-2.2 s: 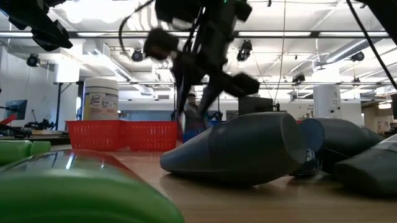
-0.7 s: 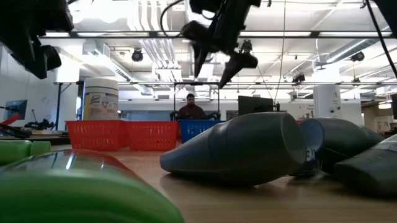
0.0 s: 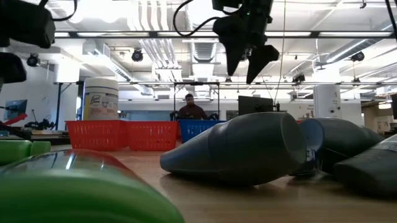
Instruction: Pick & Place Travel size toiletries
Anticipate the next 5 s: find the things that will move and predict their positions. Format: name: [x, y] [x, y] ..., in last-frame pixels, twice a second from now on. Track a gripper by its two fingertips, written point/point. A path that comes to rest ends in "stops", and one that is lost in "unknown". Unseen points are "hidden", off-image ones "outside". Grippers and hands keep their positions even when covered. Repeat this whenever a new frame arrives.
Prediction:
green travel bottle: [15, 152] [15, 152] [52, 110] [81, 77] hidden hidden hidden hidden hidden hidden hidden
dark gray travel bottle: [369, 144] [369, 144] [369, 144] [369, 144] [369, 144] [369, 144] [369, 144] [369, 144] [348, 99] [278, 36] [226, 9]
robot's left gripper: outside outside outside [88, 89]/[98, 82] [90, 120]/[107, 111] [103, 103]/[119, 93] [112, 89]/[127, 79] [112, 89]/[125, 80] [114, 87]/[126, 75] [163, 10]/[151, 1] outside
robot's right gripper: [231, 77]/[248, 84] [237, 73]/[257, 84] [245, 77]/[266, 89] [244, 77]/[266, 87] [264, 83]/[286, 91] [357, 91]/[396, 89] [396, 122]/outside outside [387, 120]/outside [282, 7]/[289, 31] outside/[231, 14]

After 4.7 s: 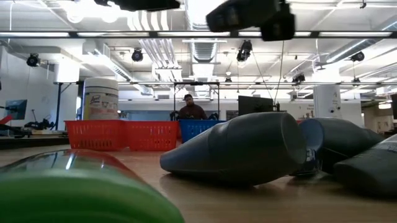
dark gray travel bottle: [242, 14] [216, 6] [214, 6] [181, 52] [147, 97] [114, 143] [120, 127] [141, 85] [150, 124] [151, 136] [151, 136]
robot's left gripper: [179, 6]/[168, 4] outside outside [195, 25]/[194, 25] [172, 62]/[170, 61] [122, 115]/[91, 118] [114, 155]/[85, 159] [134, 94]/[143, 85] [145, 112]/[168, 97] [142, 69]/[150, 48] [104, 55]/[95, 30]
robot's right gripper: outside/[256, 21] outside/[228, 13] outside/[226, 14] outside/[231, 30] [239, 15]/[249, 46] [243, 22]/[251, 51] [245, 24]/[252, 51] [247, 32]/[254, 52] [248, 30]/[256, 52] [249, 24]/[265, 67] [363, 70]/[336, 108]

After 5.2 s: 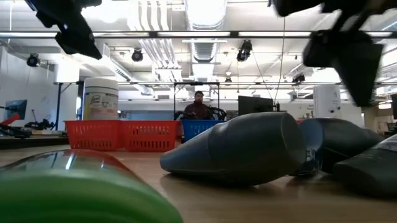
dark gray travel bottle: [381, 166] [381, 166] [381, 166] [344, 77] [228, 19] [216, 16] [213, 14] [209, 20] [192, 66] [172, 131] [162, 137]
robot's left gripper: [100, 58]/[90, 33] [101, 65]/[93, 41] [107, 64]/[104, 43] [110, 60]/[102, 40] [136, 19]/[109, 20] outside/[160, 7] outside/[191, 4] outside outside/[204, 0] [180, 56]/[179, 57] [113, 81]/[99, 81]
robot's right gripper: outside/[369, 107] outside outside outside [221, 12]/[231, 39] [217, 6]/[226, 35] outside/[222, 29] outside/[223, 32] [213, 5]/[221, 32] [219, 55]/[221, 59] [166, 109]/[191, 124]

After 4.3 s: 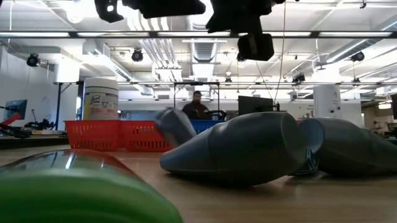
dark gray travel bottle: [176, 129] [166, 135] [156, 141] [150, 117] [153, 96] [166, 122] [171, 127] stops
dark gray travel bottle: [349, 147] [349, 147] [349, 147] [349, 147] [349, 147] [349, 147] [349, 147] [358, 147] [380, 147] [387, 147] [379, 147]
robot's left gripper: [204, 10]/[203, 10] [132, 93]/[125, 94] [94, 83]/[76, 82] [79, 70]/[61, 66] [91, 56]/[86, 51] [90, 58]/[83, 53] [90, 58]/[82, 54] [90, 59]/[82, 54] [90, 63]/[82, 60] [90, 68]/[83, 65] [90, 68]/[83, 65]
robot's right gripper: [209, 31]/[209, 32] [188, 80]/[203, 102] [134, 151]/[170, 157] [129, 117]/[149, 123] [140, 105]/[159, 114] [165, 91]/[194, 101] [282, 85]/[277, 97] [351, 142]/[308, 139] [392, 119]/[339, 120] outside/[367, 111] outside/[389, 141]

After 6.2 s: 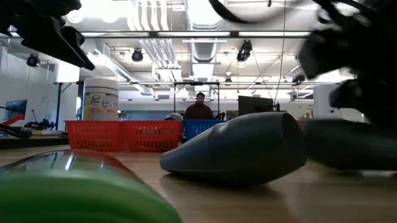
dark gray travel bottle: [354, 146] [270, 94] [233, 59] [237, 58] [237, 58] [237, 58] [236, 58] [202, 78] [146, 79] [147, 108] [151, 123]
robot's left gripper: [92, 69]/[84, 66] [116, 62]/[92, 67] [173, 37]/[158, 52] [206, 34]/[189, 52] [215, 40]/[192, 63] [235, 38]/[218, 59] [232, 42]/[218, 58] [206, 66]/[197, 79] [140, 79]/[153, 70] [141, 111]/[157, 106] [141, 94]/[151, 91]
robot's right gripper: outside [296, 109]/[298, 118] [252, 68]/[257, 83] [258, 67]/[262, 83] [259, 66]/[262, 83] [258, 66]/[261, 82] [257, 64]/[261, 83] [263, 36]/[274, 59] [257, 49]/[278, 59] [267, 62]/[283, 70] [255, 22]/[261, 57]

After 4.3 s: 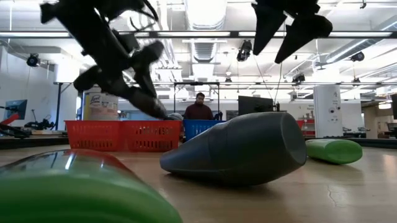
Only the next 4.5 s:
dark gray travel bottle: [145, 102] [150, 117] [151, 123] hidden [151, 123] stops
dark gray travel bottle: [236, 150] [236, 150] [236, 150] [206, 150] [196, 149] [191, 149] [180, 149] [173, 122] [165, 78] [157, 34]
blue razor with clear cap: hidden hidden hidden [265, 160] [265, 160] [269, 160] [280, 161] [285, 161] stops
robot's left gripper: [139, 100]/[154, 94] [140, 109]/[163, 104] [113, 79]/[88, 80] [94, 85]/[66, 83] [93, 81]/[63, 78] [93, 81]/[63, 78] [94, 81]/[63, 79] [94, 81]/[63, 79] [92, 84]/[61, 83] [91, 70]/[44, 77]
robot's right gripper: [256, 57]/[276, 64] [263, 49]/[276, 67] [268, 23]/[267, 84] [220, 173]/[256, 162] [195, 135]/[244, 134] [147, 138]/[216, 147] [159, 168]/[216, 168] [137, 169]/[205, 169] [157, 177]/[194, 175] [143, 48]/[173, 72]

